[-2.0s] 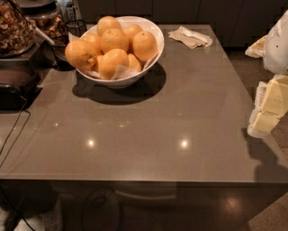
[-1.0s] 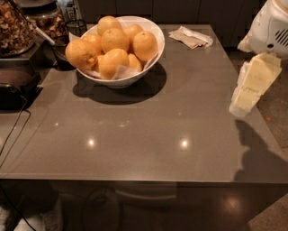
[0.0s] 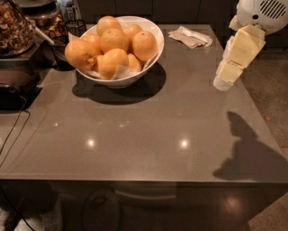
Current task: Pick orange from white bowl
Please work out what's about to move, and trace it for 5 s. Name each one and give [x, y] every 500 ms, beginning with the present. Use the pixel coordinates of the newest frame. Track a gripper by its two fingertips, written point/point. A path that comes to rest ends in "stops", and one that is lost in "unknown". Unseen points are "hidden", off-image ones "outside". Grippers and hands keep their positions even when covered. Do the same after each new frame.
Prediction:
white gripper with yellow fingers: [220, 88]/[230, 26] [192, 66]/[210, 12] [168, 46]/[190, 0] [157, 38]/[181, 0] [138, 31]/[167, 0] [116, 25]/[150, 0] [99, 27]/[140, 4] [97, 31]/[132, 12] [99, 33]/[128, 18] stops

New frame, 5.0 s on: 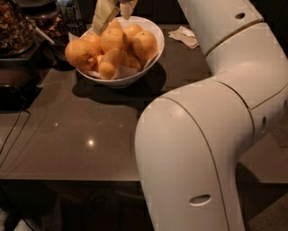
white gripper with yellow fingers: [97, 34]/[126, 19] [96, 36]/[125, 21] [94, 38]/[123, 23] [96, 42]/[124, 27] [98, 45]/[125, 30] [99, 48]/[126, 34] [102, 52]/[129, 38] [102, 52]/[129, 40] [104, 51]/[129, 40] [105, 50]/[129, 38] [102, 41]/[124, 29]

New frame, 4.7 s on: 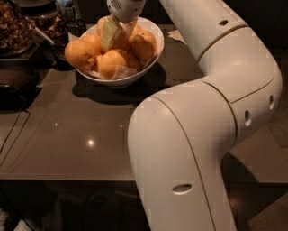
orange: [115, 40] [111, 35] [110, 34] [110, 35] [111, 40] [114, 42] stops
white gripper with yellow fingers: [105, 49]/[128, 36] [101, 37]/[123, 25] [99, 32]/[120, 21] [101, 30]/[117, 21] [107, 25]/[110, 22] [102, 22]/[105, 21] [102, 22]/[105, 21] [100, 24]/[109, 18] [90, 27]/[119, 9] [82, 29]/[127, 4] [84, 31]/[132, 11]

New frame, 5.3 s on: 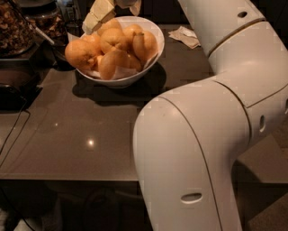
orange: [114, 42] [114, 42] [114, 42] [114, 42] [114, 42] [115, 42] [115, 42] [114, 41] [113, 41] [108, 35] [104, 28]
white gripper with yellow fingers: [86, 33]/[136, 15] [91, 35]/[133, 20] [92, 37]/[130, 23] [95, 41]/[128, 30] [99, 46]/[127, 35] [100, 50]/[129, 37] [102, 51]/[129, 38] [101, 50]/[128, 37] [100, 48]/[127, 36] [97, 41]/[123, 30] [93, 34]/[118, 24]

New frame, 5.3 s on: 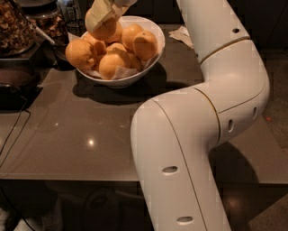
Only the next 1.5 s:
orange: [101, 24] [100, 19] [99, 14] [99, 10]
white gripper with yellow fingers: [90, 30]/[116, 20] [89, 24]/[114, 17] [87, 19]/[113, 13] [86, 15]/[112, 11]

